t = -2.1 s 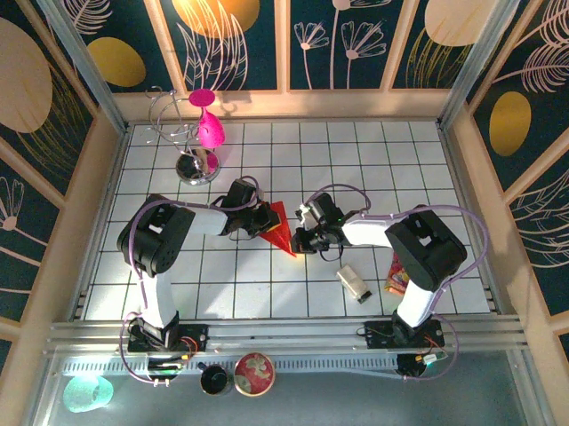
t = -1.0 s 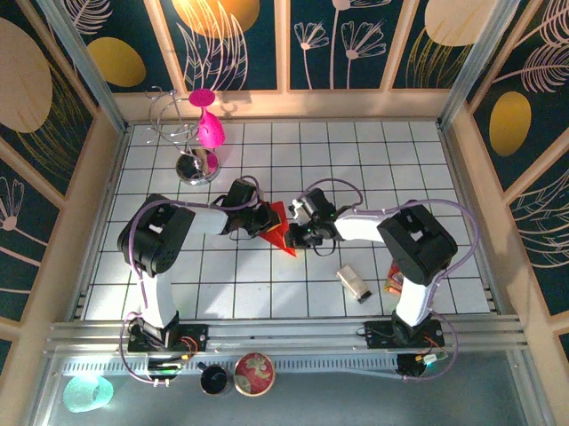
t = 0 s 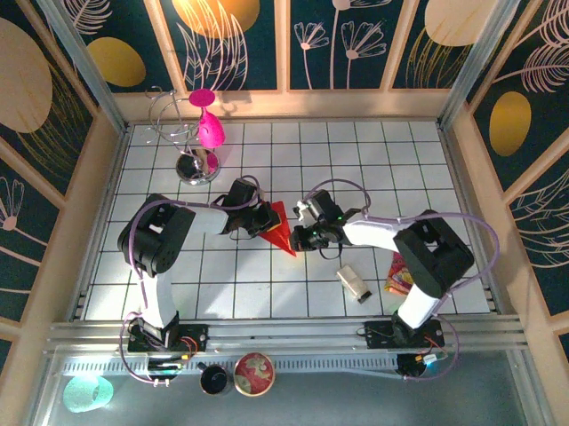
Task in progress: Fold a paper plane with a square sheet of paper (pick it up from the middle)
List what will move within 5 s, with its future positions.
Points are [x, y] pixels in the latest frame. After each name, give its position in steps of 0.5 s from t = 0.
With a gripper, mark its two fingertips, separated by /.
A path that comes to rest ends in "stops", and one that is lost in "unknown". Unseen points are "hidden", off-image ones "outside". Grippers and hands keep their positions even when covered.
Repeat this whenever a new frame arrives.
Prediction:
red paper: [276, 225] [276, 225] [276, 225] [276, 225] [275, 223] [273, 222] [272, 221] [274, 221] [274, 220] [273, 219] [271, 210]
robot's left gripper: [278, 223]/[278, 223] [277, 221]/[277, 221] [282, 223]/[283, 223] [281, 229]/[281, 229] [271, 214]/[272, 214] [261, 204]/[262, 203] [254, 195]/[257, 194] [240, 202]/[246, 198] [246, 213]/[252, 205] [250, 215]/[256, 207] [253, 204]/[260, 195]
robot's right gripper: [290, 245]/[290, 245] [290, 246]/[290, 246] [290, 246]/[290, 246] [290, 247]/[290, 247] [290, 247]/[290, 247] [290, 245]/[290, 245] [289, 244]/[290, 244] [288, 235]/[292, 236] [288, 208]/[296, 210] [283, 214]/[284, 214] [282, 191]/[282, 191]

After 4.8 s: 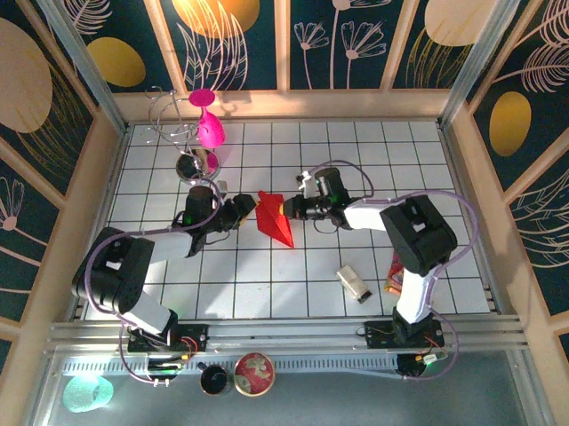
red paper: [273, 217] [269, 198] [264, 196] [264, 194] [266, 193] [251, 172] [244, 182] [240, 191] [247, 195] [252, 199] [256, 200]
robot's left gripper: [250, 211]/[257, 203] [259, 202]/[265, 194] [267, 198]/[271, 194] [269, 197]/[270, 195] [267, 196]/[267, 196] [255, 175]/[256, 175] [245, 187]/[246, 187] [241, 199]/[241, 199] [250, 204]/[257, 207] [272, 204]/[287, 204] [248, 210]/[266, 204]
robot's right gripper: [280, 209]/[281, 209] [280, 187]/[280, 187] [277, 187]/[277, 187] [276, 188]/[276, 188] [279, 182]/[282, 185] [311, 167]/[323, 169] [334, 164]/[350, 167] [359, 172]/[373, 179] [359, 174]/[374, 181] [359, 176]/[373, 184] [342, 179]/[360, 188]

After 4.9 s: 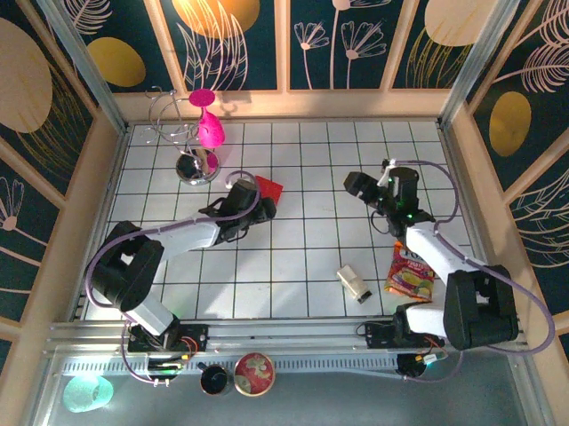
red paper: [256, 200] [257, 200] [259, 201] [272, 204] [284, 208] [284, 208] [284, 208] [283, 208] [283, 208] [288, 202] [296, 202]
robot's left gripper: [251, 210]/[270, 206] [246, 204]/[264, 198] [253, 206]/[267, 202] [270, 214]/[277, 210] [272, 216]/[276, 212] [272, 216]/[276, 212] [272, 216]/[276, 212] [272, 216]/[277, 212] [271, 217]/[277, 214] [275, 205]/[285, 203] [277, 212]/[292, 217]
robot's right gripper: [348, 177]/[365, 186] [334, 180]/[351, 188] [329, 184]/[345, 193] [306, 206]/[315, 214] [299, 219]/[305, 225] [294, 215]/[300, 220] [289, 211]/[294, 216] [287, 209]/[291, 213] [291, 211]/[291, 212] [297, 202]/[297, 202] [306, 204]/[306, 204]

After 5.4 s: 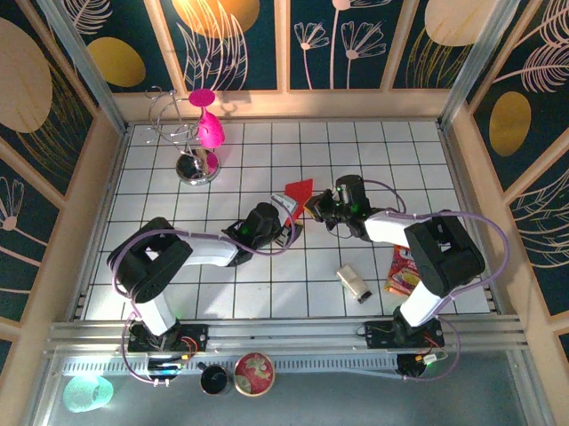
red paper: [296, 204] [296, 208] [296, 211] [296, 214] [297, 216] [297, 218] stops
robot's left gripper: [284, 213]/[298, 223] [289, 215]/[301, 225] [292, 215]/[297, 220] [294, 222]/[296, 224] [295, 222]/[297, 223] [295, 225]/[297, 226] [291, 228]/[293, 228] stops
robot's right gripper: [305, 206]/[305, 206] [303, 209]/[303, 209] [305, 207]/[307, 212] [319, 194]/[327, 205] [323, 196]/[332, 206] [314, 205]/[324, 214] [306, 208]/[318, 215] [300, 209]/[312, 215] stops

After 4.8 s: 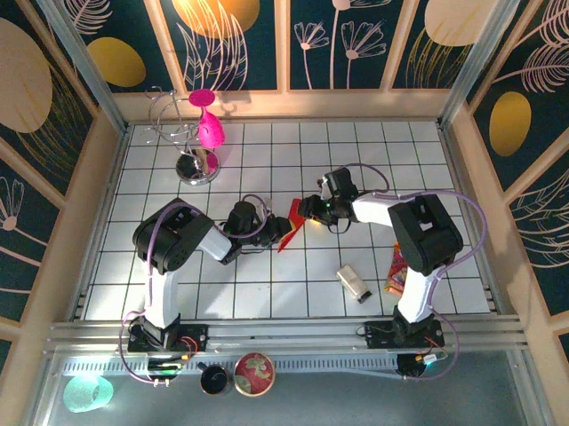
robot's left gripper: [292, 228]/[294, 227] [289, 230]/[293, 226] [278, 228]/[285, 224] [284, 231]/[293, 230] [285, 236]/[291, 237] [285, 234]/[287, 234] [281, 220]/[283, 221] [280, 219]/[282, 220] [288, 228]/[290, 228] [292, 231]/[294, 231] [296, 233]/[298, 233]
robot's right gripper: [298, 213]/[309, 217] [298, 213]/[310, 217] [298, 214]/[310, 217] [298, 214]/[310, 218] [298, 214]/[310, 218] [297, 212]/[311, 216] [313, 200]/[327, 205] [318, 198]/[332, 205] stops

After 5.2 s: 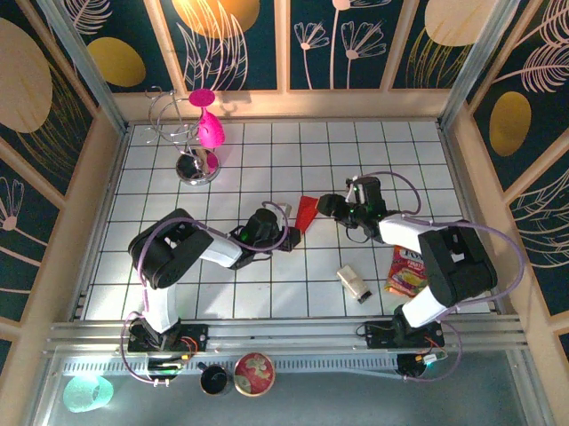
robot's right gripper: [318, 204]/[331, 211] [312, 211]/[326, 216] [308, 212]/[322, 216] [308, 213]/[322, 217] [308, 213]/[322, 218] [308, 213]/[322, 218] [308, 213]/[322, 218] [309, 214]/[322, 218] [314, 208]/[328, 213] [303, 211]/[310, 213] [300, 215]/[306, 217]

